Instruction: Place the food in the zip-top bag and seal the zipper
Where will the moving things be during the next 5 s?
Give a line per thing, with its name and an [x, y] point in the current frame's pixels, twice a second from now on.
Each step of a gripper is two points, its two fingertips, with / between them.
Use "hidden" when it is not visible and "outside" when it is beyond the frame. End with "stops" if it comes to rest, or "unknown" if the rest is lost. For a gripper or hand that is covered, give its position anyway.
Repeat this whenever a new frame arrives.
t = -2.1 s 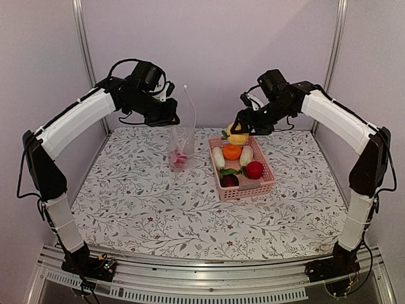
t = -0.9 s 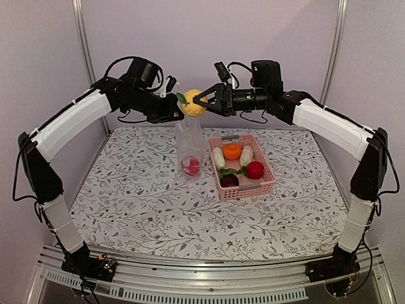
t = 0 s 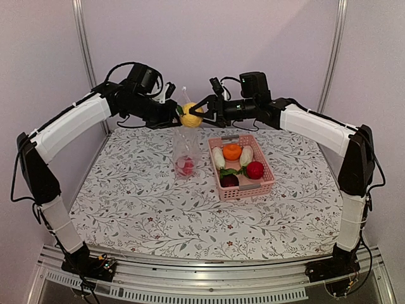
clear zip-top bag: [187, 141] [187, 140] [187, 140] [188, 140] [189, 141] [182, 142] [169, 142] [186, 158] [185, 153] [183, 156] [180, 157]
red polka-dot mushroom: [185, 166] [185, 166] [185, 166] [185, 166] [185, 166] [177, 163] [165, 159] [161, 165] [162, 165] [159, 168] [158, 174]
yellow peach with leaf: [192, 115] [195, 115] [197, 114] [197, 117] [199, 121] [214, 116] [235, 106] [236, 124] [218, 132] [207, 146] [212, 155]
robot's left gripper: [182, 124]/[182, 124] [181, 124]/[181, 124] [183, 124]/[183, 124] [185, 125]/[185, 125] [186, 125]/[186, 125] [186, 125]/[186, 125] [173, 121]/[173, 121] [209, 150]/[209, 150] [206, 138]/[206, 138] stops
robot's right gripper: [190, 113]/[198, 119] [194, 104]/[207, 110] [193, 111]/[206, 116] [188, 115]/[204, 121] [190, 117]/[204, 122] [203, 124]/[219, 128] [229, 103]/[243, 109] [230, 125]/[242, 132] [212, 129]/[218, 138] [200, 142]/[209, 152] [193, 143]/[206, 156]

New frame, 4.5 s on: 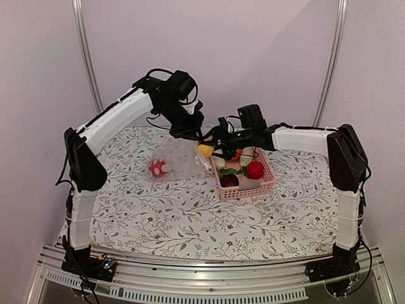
clear zip-top bag: [182, 156] [180, 157] [177, 159] [168, 161] [158, 159] [158, 161] [163, 161] [169, 159] [171, 157] [167, 156] [159, 153]
red polka-dot mushroom: [158, 168] [158, 175] [156, 181] [148, 181] [142, 182] [141, 182] [145, 181] [154, 178] [159, 176] [154, 175] [148, 171]
yellow peach with leaf: [207, 148] [213, 156] [215, 166] [196, 194] [175, 208] [161, 206] [159, 204] stops
robot's left gripper: [202, 141]/[202, 141] [203, 138]/[203, 138] [200, 136]/[200, 136] [196, 139]/[196, 139] [176, 133]/[176, 133] [175, 138]/[175, 138] [182, 143]/[182, 143] [167, 141]/[167, 141] [167, 140]/[167, 140] [166, 136]/[166, 136] [159, 137]/[159, 137]
robot's right gripper: [199, 143]/[208, 153] [193, 143]/[206, 157] [207, 135]/[218, 148] [225, 146]/[238, 151] [204, 190]/[217, 176] [188, 137]/[201, 142] [176, 146]/[185, 153] [204, 167]/[212, 170] [200, 146]/[212, 152] [186, 164]/[197, 161] [159, 201]/[174, 188]

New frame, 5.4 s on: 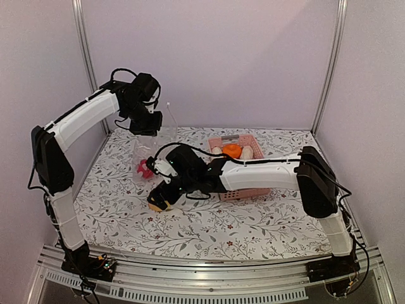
clear zip-top bag: [154, 151] [155, 151] [156, 152] [157, 153] [159, 154] stops
yellow peach with leaf: [159, 201] [159, 202] [161, 204] [175, 185] [175, 146] [170, 147] [167, 153] [163, 157] [158, 157] stops
robot's left gripper: [155, 135]/[155, 135] [157, 135]/[157, 135] [158, 139]/[158, 139] [162, 140]/[162, 140] [167, 140]/[167, 140] [165, 143]/[165, 143] [162, 143]/[162, 143] [161, 143]/[161, 143] [161, 141]/[161, 141] [163, 142]/[163, 142] [165, 143]/[165, 143]
robot's right gripper: [148, 201]/[165, 185] [149, 209]/[164, 193] [155, 209]/[166, 197] [168, 189]/[182, 176] [173, 150]/[189, 142] [164, 146]/[179, 137] [164, 156]/[178, 147] [157, 152]/[177, 142] [183, 146]/[205, 136] [227, 146]/[248, 144] [228, 151]/[243, 152]

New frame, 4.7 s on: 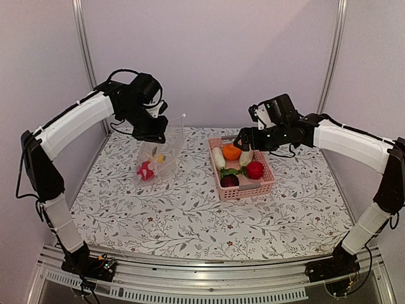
clear zip-top bag: [160, 154] [160, 154] [160, 155] [160, 155] [160, 155] [160, 154] [162, 155] [164, 157] [169, 159] stops
white radish with leaves: [220, 161] [220, 161] [220, 161] [220, 161] [225, 152] [228, 139] [214, 147] [202, 158] [197, 164] [178, 165] [165, 166]
robot's left gripper: [164, 142]/[164, 142] [165, 143]/[165, 143] [165, 144]/[165, 144] [165, 144]/[165, 144] [163, 145]/[163, 145] [164, 143]/[164, 143] [169, 143]/[169, 143] [175, 145]/[175, 145] [179, 150]/[179, 150] [179, 150]/[179, 150] [172, 145]/[172, 145]
robot's right gripper: [234, 144]/[253, 145] [224, 155]/[237, 156] [214, 157]/[225, 158] [214, 165]/[223, 167] [220, 157]/[229, 159] [223, 138]/[232, 140] [210, 144]/[215, 147] [199, 157]/[203, 163] [194, 161]/[200, 169] [188, 148]/[194, 159] [183, 131]/[193, 151]

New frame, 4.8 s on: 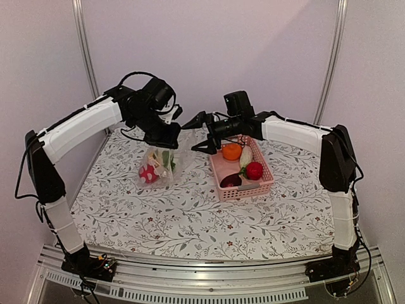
dark red apple: [231, 182] [231, 182] [231, 182] [231, 182] [231, 182] [231, 182] [231, 182] [231, 177] [232, 160] [209, 143] [189, 138]
robot's left gripper: [176, 147]/[176, 147] [169, 142]/[169, 142] [167, 151]/[167, 151] [173, 145]/[173, 145] [172, 149]/[172, 149] stops
robot's right gripper: [182, 129]/[192, 149] [195, 123]/[205, 143] [229, 132]/[252, 140] [245, 149]/[261, 154] [229, 165]/[245, 169] [226, 175]/[242, 179] [223, 181]/[239, 185] [224, 179]/[238, 183] [224, 152]/[239, 156] [201, 132]/[215, 135] [182, 130]/[195, 134]

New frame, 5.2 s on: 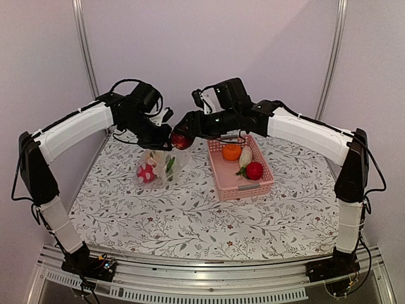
clear zip-top bag: [164, 159] [160, 159] [158, 160] [159, 161] [160, 161] [159, 161] [163, 161] [172, 158] [177, 157] stops
red polka-dot mushroom: [147, 173] [146, 173] [144, 176] [143, 177] [142, 177] [142, 177] [145, 178] [155, 178] [159, 176] stops
yellow peach with leaf: [153, 159] [151, 159] [149, 162] [149, 163] [149, 164] [148, 164] [150, 164] [160, 163] [164, 162] stops
white radish with leaves: [164, 167] [161, 167] [160, 168] [160, 170] [160, 171] [159, 171] [163, 171] [174, 170] [179, 170] stops
dark red apple: [182, 139] [178, 146] [175, 146] [174, 151] [170, 156] [163, 156] [165, 158] [176, 156] [182, 157] stops
robot's left gripper: [171, 149]/[171, 149] [166, 146]/[166, 146] [164, 144]/[164, 144] [166, 143]/[166, 143] [166, 144]/[166, 144] [166, 146]/[166, 146] [161, 150]/[168, 148] [164, 150]/[164, 150] [171, 147]/[171, 147] stops
robot's right gripper: [175, 131]/[189, 134] [171, 140]/[185, 141] [167, 135]/[182, 137] [166, 147]/[180, 150] [168, 148]/[190, 152] [176, 148]/[194, 152] [186, 161]/[186, 161] [199, 152]/[199, 152] [206, 155]/[208, 156] [206, 151]/[216, 153] [237, 140]/[248, 142]

